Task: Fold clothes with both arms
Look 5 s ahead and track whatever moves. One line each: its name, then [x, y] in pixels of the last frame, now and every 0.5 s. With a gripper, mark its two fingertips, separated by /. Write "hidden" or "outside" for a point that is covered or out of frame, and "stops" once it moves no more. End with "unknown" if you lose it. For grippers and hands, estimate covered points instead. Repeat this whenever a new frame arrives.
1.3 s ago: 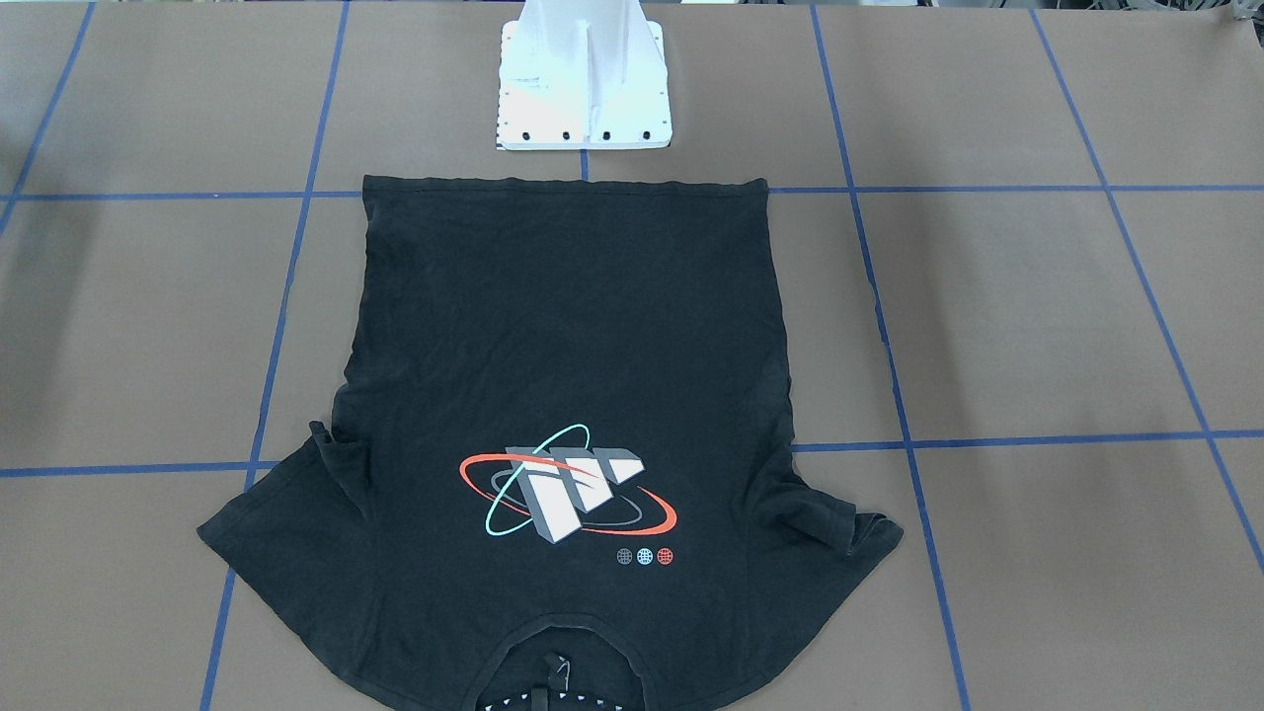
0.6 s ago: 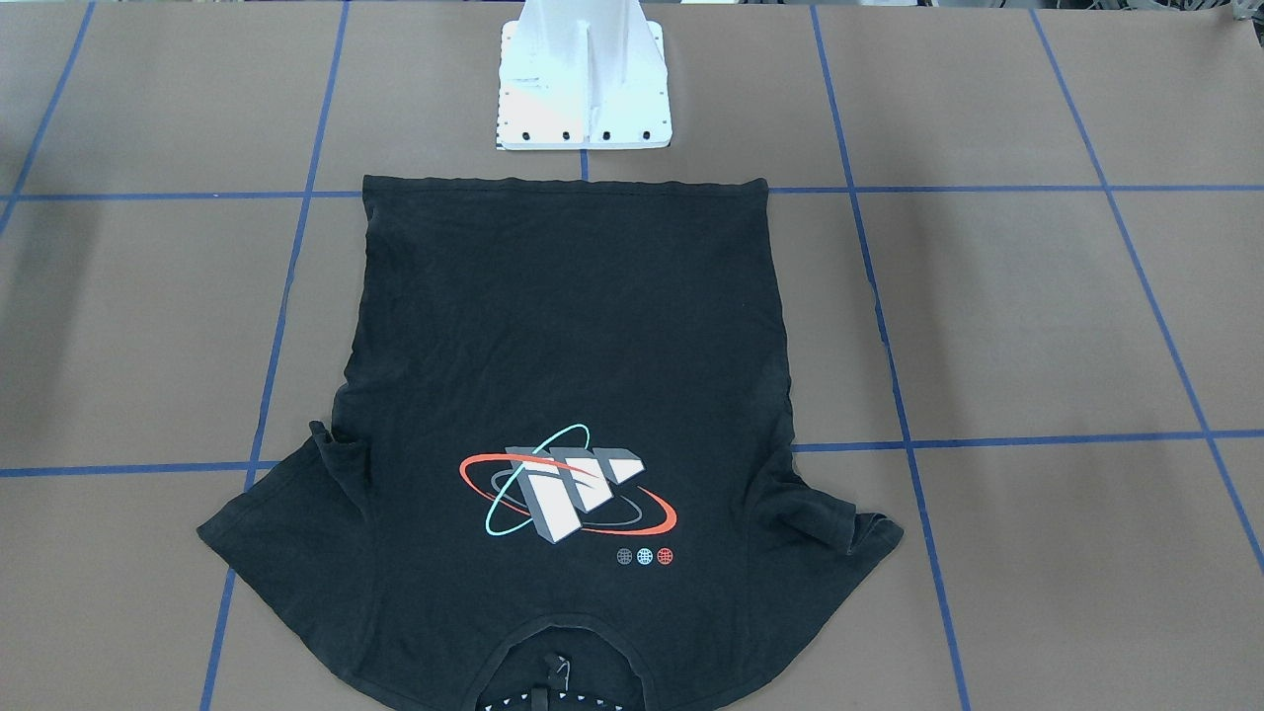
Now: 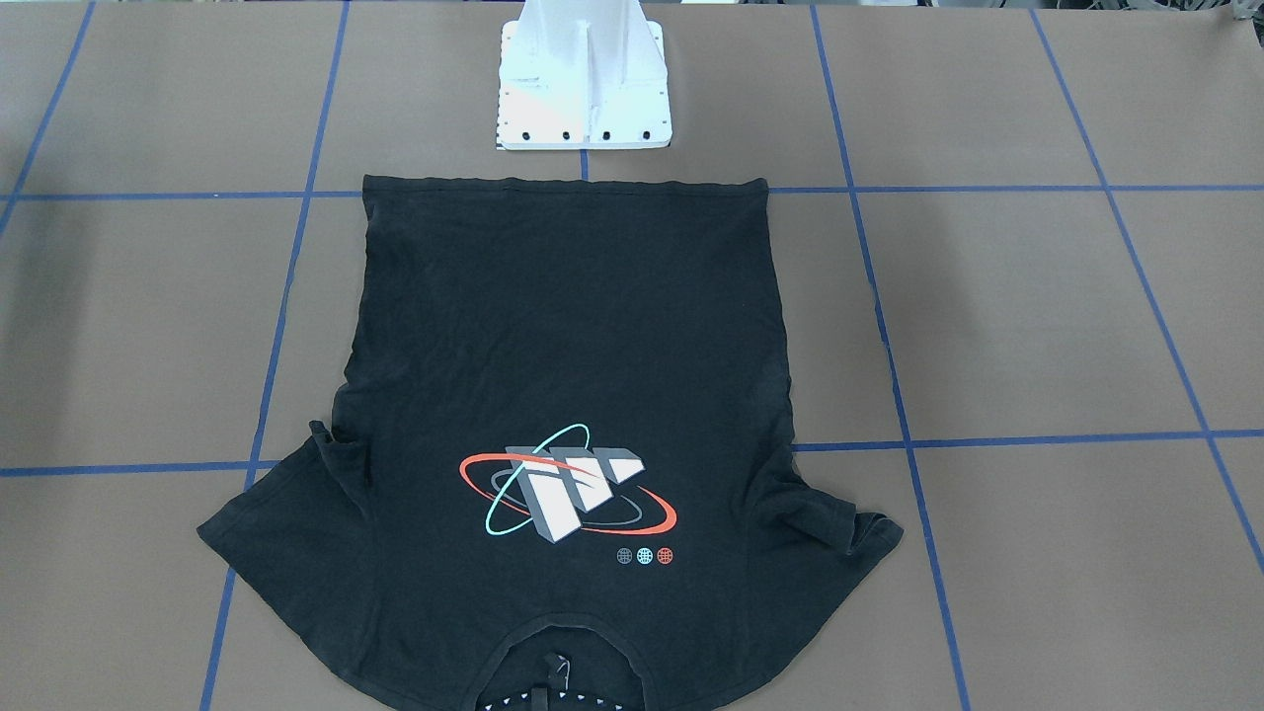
robot's left gripper: outside outside outside/[1210, 408] [1191, 484]/[1113, 455] [1143, 486]/[1071, 458] stops
robot's right gripper: outside outside [44, 523]/outside [209, 537]/[126, 559] [255, 521]/[180, 543] [252, 522]/[184, 541] [243, 529]/[205, 539] [229, 534]/[228, 534] [266, 535]/[265, 535] [362, 530]/[361, 530] [448, 560]/[447, 560]

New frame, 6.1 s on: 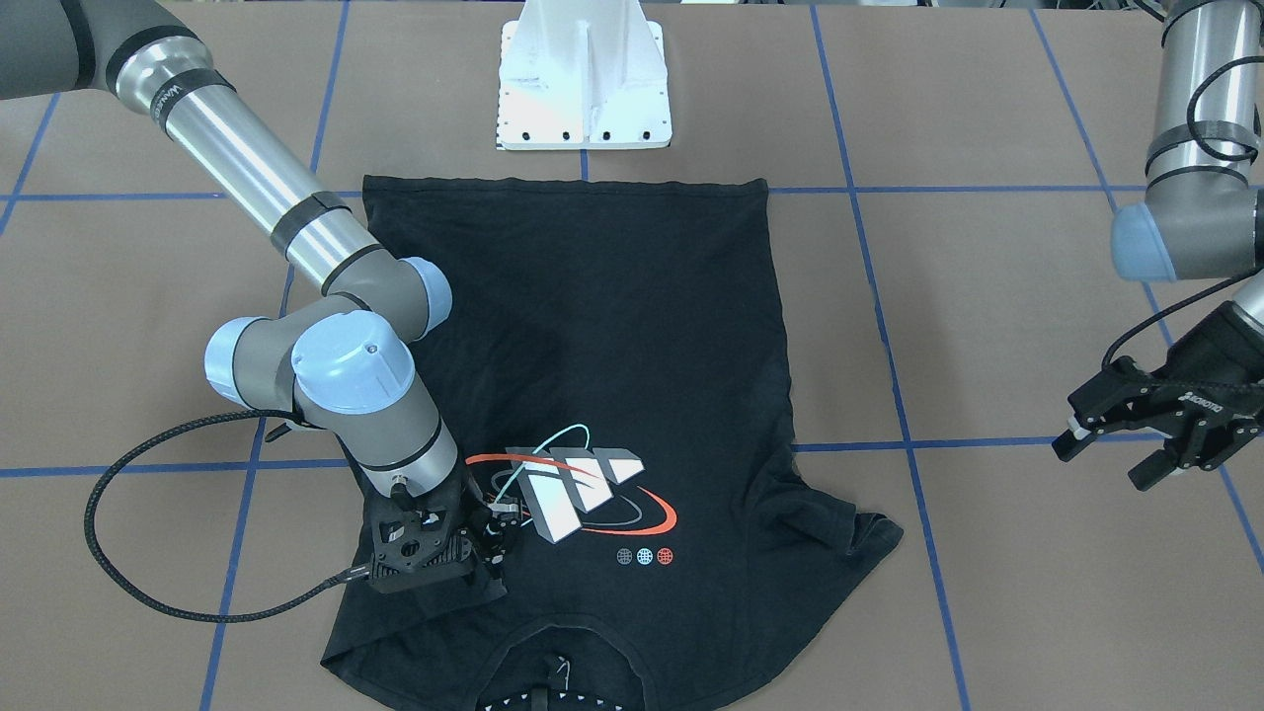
robot's left gripper: [1129, 482]/[1058, 454] [1064, 506]/[992, 482] [971, 552]/[904, 539] [917, 550]/[876, 544] [908, 547]/[880, 544] [912, 546]/[883, 542] [910, 545]/[881, 541] [903, 540]/[875, 537] stops
robot's right gripper: [495, 571]/[477, 575] [540, 540]/[467, 555] [526, 487]/[446, 501] [516, 471]/[437, 486] [514, 469]/[435, 483] [512, 468]/[433, 482] [510, 469]/[431, 483] stops

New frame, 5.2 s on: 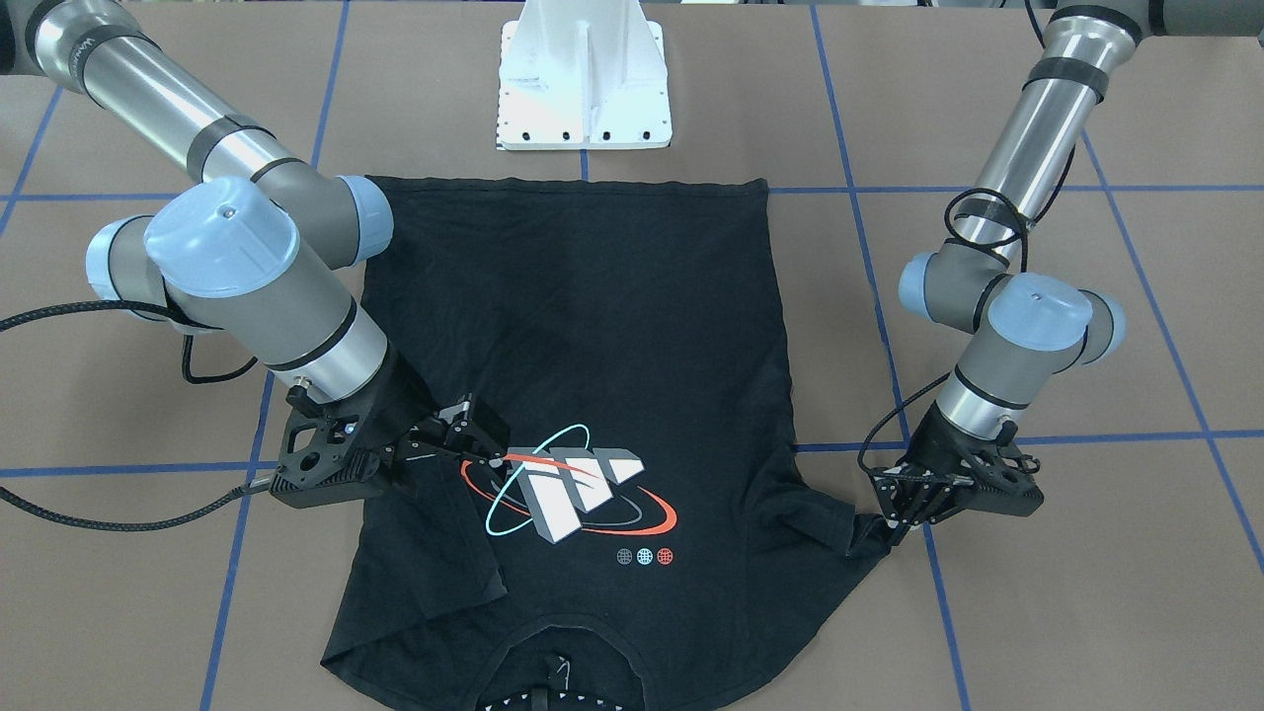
robot's left gripper: [891, 539]/[881, 538] [884, 539]/[883, 538] [823, 552]/[822, 552] [682, 548]/[682, 548] [651, 564]/[650, 564] [634, 566]/[634, 566] [636, 562]/[614, 561] [670, 545]/[598, 539] [752, 428]/[692, 412] [829, 307]/[773, 293] [873, 257]/[821, 238]
robot's right gripper: [501, 476]/[421, 489] [498, 478]/[418, 491] [475, 472]/[396, 486] [449, 469]/[370, 483] [442, 468]/[364, 482] [441, 468]/[363, 482] [441, 469]/[363, 482] [446, 455]/[370, 468] [401, 387]/[331, 393] [348, 299]/[283, 298] [363, 230]/[306, 234]

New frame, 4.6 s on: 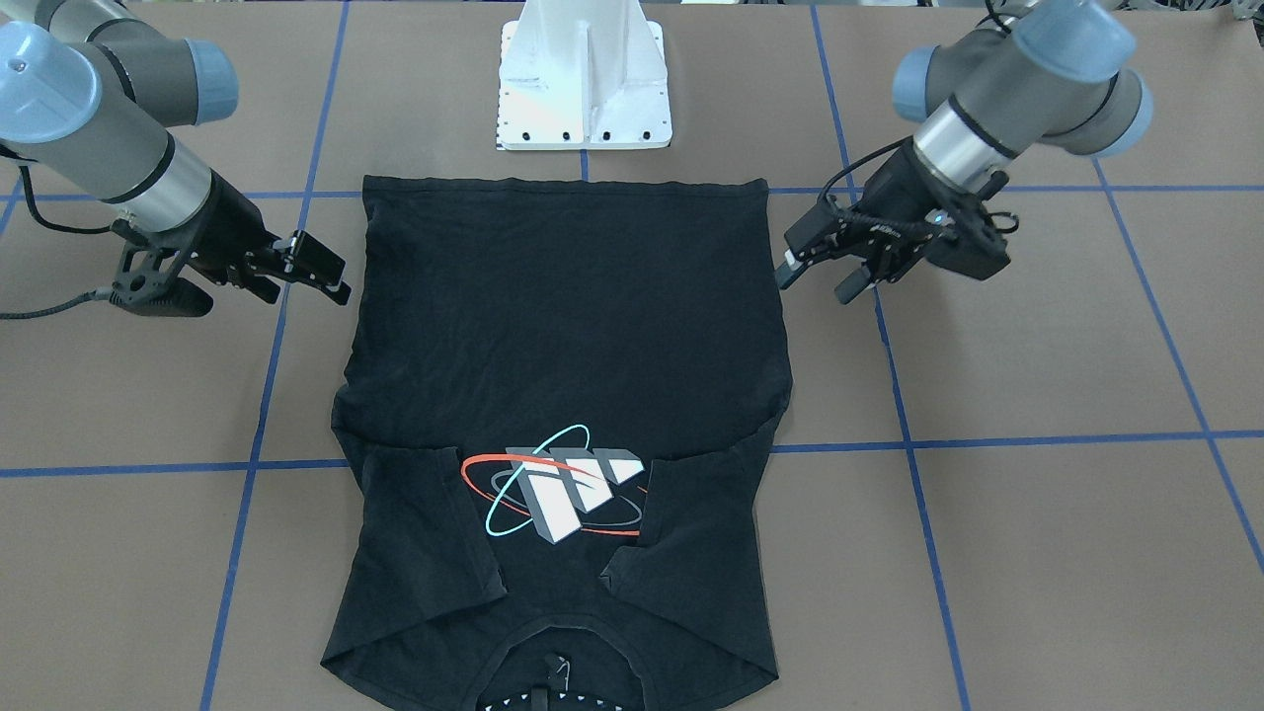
robot's left gripper: [847, 288]/[792, 273] [875, 252]/[824, 233] [874, 243]/[823, 220] [874, 242]/[822, 219] [875, 243]/[823, 220] [876, 242]/[824, 219] [877, 241]/[825, 218] [877, 242]/[825, 219] [874, 240]/[823, 217] [853, 209]/[805, 190] [806, 169]/[765, 157]
robot's right gripper: [348, 279]/[286, 279] [367, 216]/[311, 222] [393, 185]/[339, 192] [398, 180]/[347, 186] [402, 178]/[355, 184] [398, 179]/[359, 184] [399, 180]/[361, 185] [389, 182]/[378, 183] [388, 177]/[387, 177] [394, 161]/[392, 161] [398, 152]/[396, 152]

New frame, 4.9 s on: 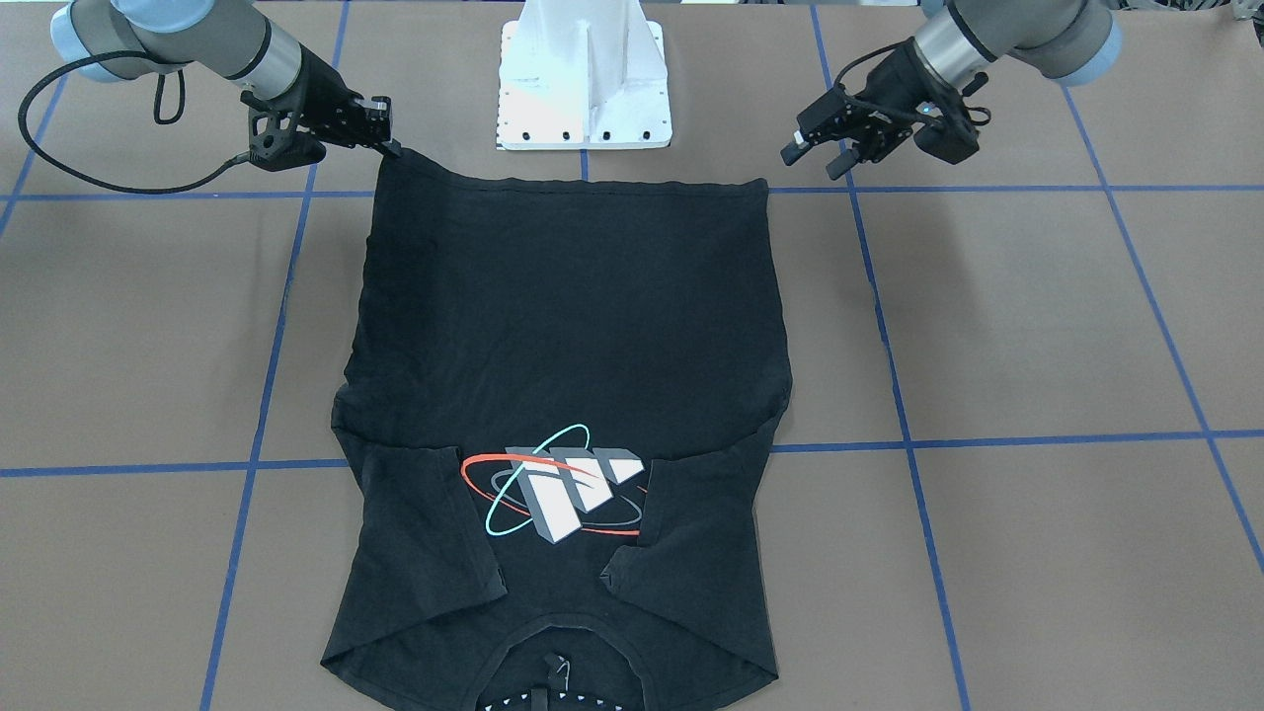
black printed T-shirt: [561, 446] [561, 445] [561, 444] [561, 444] [561, 444] [561, 444] [561, 443] [564, 428] [574, 387] [580, 350] [579, 322]
robot's left gripper: [814, 172]/[773, 159] [778, 171]/[739, 164] [770, 192]/[729, 189] [772, 194]/[731, 192] [765, 190]/[725, 188] [763, 191]/[727, 190] [754, 193]/[731, 193] [739, 189]/[738, 189] [743, 134]/[742, 133] [749, 55]/[748, 54] [752, 33]/[751, 32]
robot's right gripper: [398, 152]/[396, 153] [397, 153]/[396, 153] [394, 152]/[392, 152] [387, 152]/[386, 152] [385, 151]/[384, 151] [386, 151]/[384, 151] [380, 149]/[379, 150] [378, 150]/[376, 150] [366, 129]/[365, 129] [334, 67]/[332, 68] [309, 76]/[308, 77]

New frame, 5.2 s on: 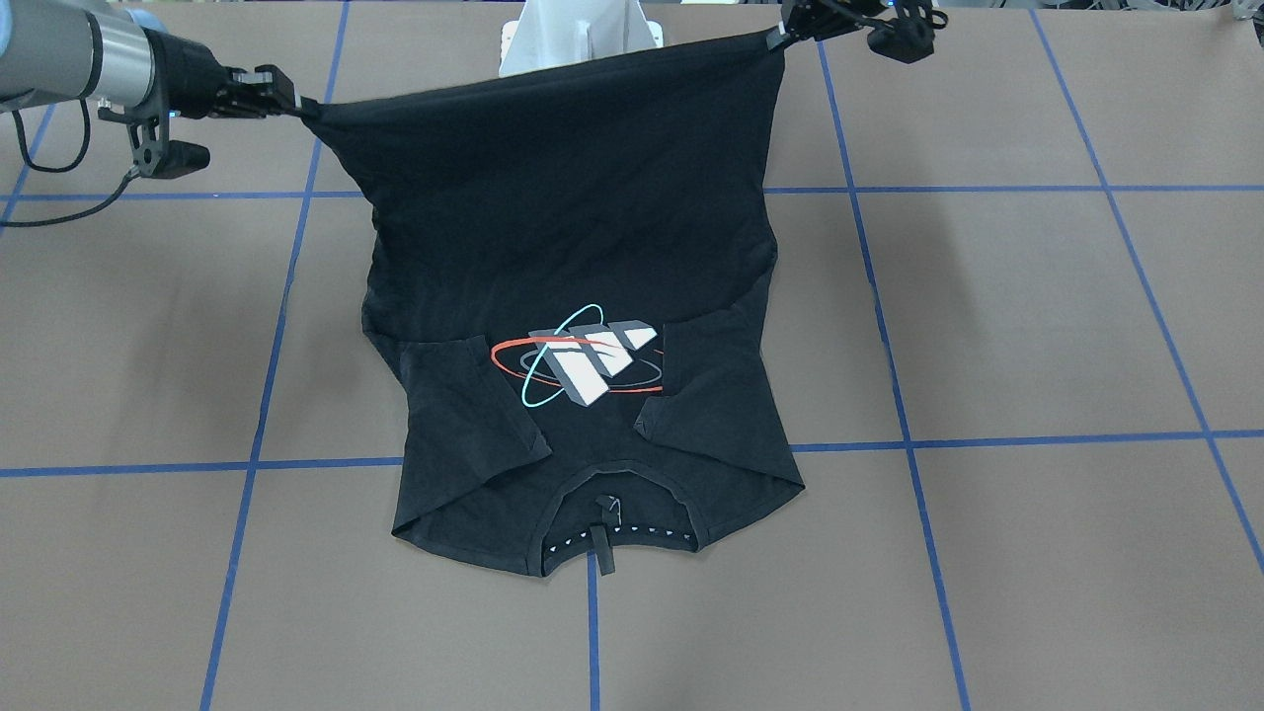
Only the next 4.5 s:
black printed T-shirt: [579, 310] [581, 346] [583, 383] [585, 407] [586, 412] stops
robot's left gripper: [767, 48]/[766, 47] [775, 124]/[774, 124] [804, 246]/[803, 246] [826, 329]/[824, 329] [829, 389]/[828, 389] [833, 440]/[832, 440] [829, 454]/[828, 455] [828, 454]/[811, 457] [870, 453]/[820, 463] [875, 441]/[823, 451]
robot's right gripper: [317, 115]/[316, 115] [301, 207]/[299, 208] [278, 288]/[277, 288] [287, 369]/[286, 369] [311, 436]/[309, 436] [309, 475]/[307, 475] [317, 483]/[315, 483] [336, 481]/[326, 479] [356, 461]/[311, 455] [363, 387]/[317, 382]

